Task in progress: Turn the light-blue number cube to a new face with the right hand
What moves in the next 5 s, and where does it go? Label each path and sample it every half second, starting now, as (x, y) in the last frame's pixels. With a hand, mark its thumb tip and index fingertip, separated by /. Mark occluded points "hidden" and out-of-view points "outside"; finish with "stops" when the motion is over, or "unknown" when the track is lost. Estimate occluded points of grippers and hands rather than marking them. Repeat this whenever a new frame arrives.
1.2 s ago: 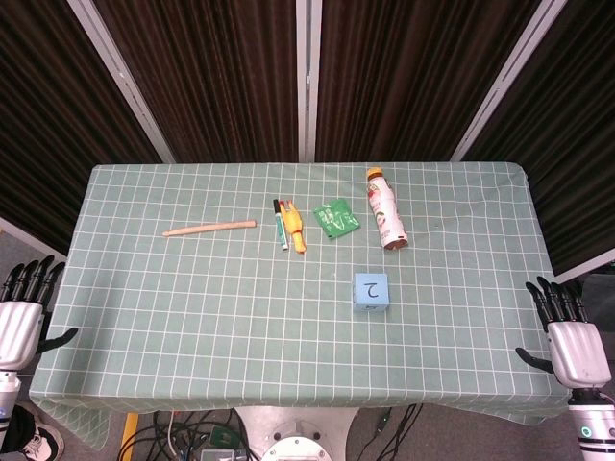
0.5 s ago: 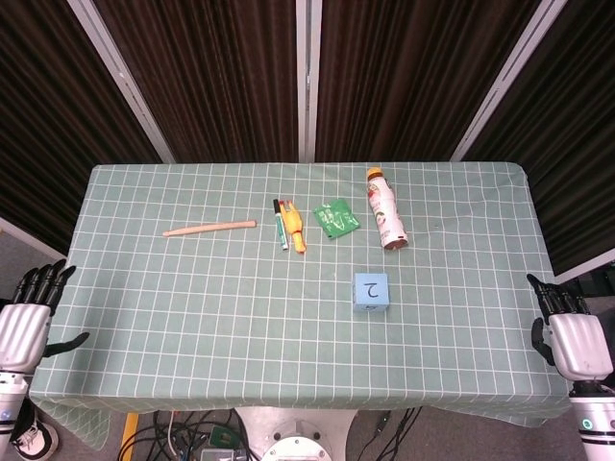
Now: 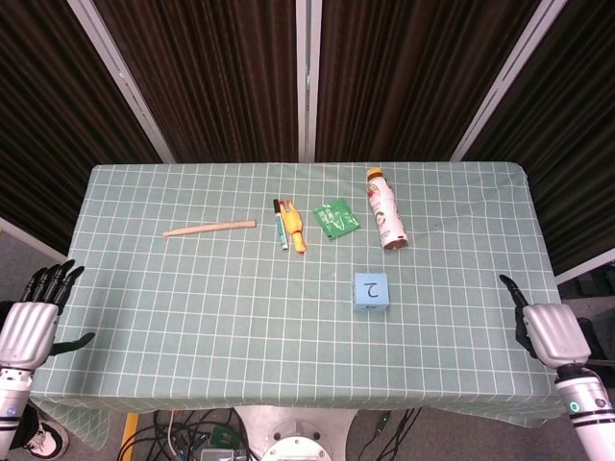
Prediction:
light-blue number cube: (371, 292) (371, 292) (371, 292) (362, 290) (348, 288) (346, 286) (351, 282) (347, 279) (343, 281) (351, 288) (364, 293)
left robot hand: (93, 334)/(84, 267) (88, 335)/(77, 269) (85, 336)/(74, 269) (83, 336)/(71, 269) (80, 336)/(66, 269) (77, 336)/(62, 269) (80, 335)/(67, 269) (76, 335)/(62, 269) (74, 335)/(58, 269) (76, 336)/(61, 269) (79, 337)/(66, 269)
right robot hand: (520, 310)/(501, 277) (449, 302)/(425, 278) (415, 306)/(391, 285) (397, 296)/(374, 275) (374, 287)/(349, 266) (366, 284)/(343, 264) (371, 281)/(351, 261) (357, 279)/(340, 260) (344, 280)/(327, 264) (349, 290)/(334, 281) (361, 302)/(345, 295)

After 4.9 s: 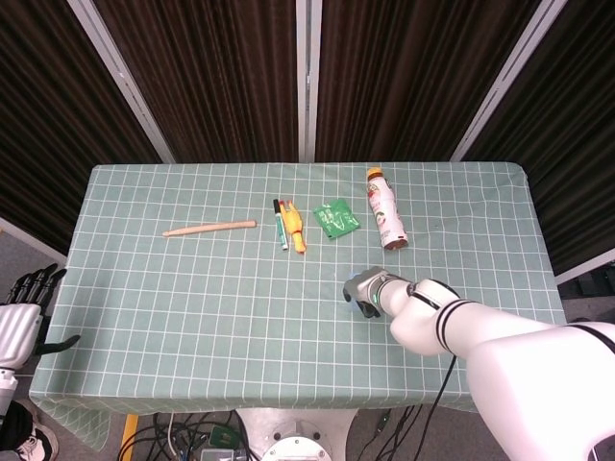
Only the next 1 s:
left robot hand: (79, 337)/(65, 270) (82, 335)/(69, 268) (92, 336)/(80, 269)
right robot hand: (361, 303)/(347, 298) (360, 298)/(338, 282) (456, 291)/(433, 265)

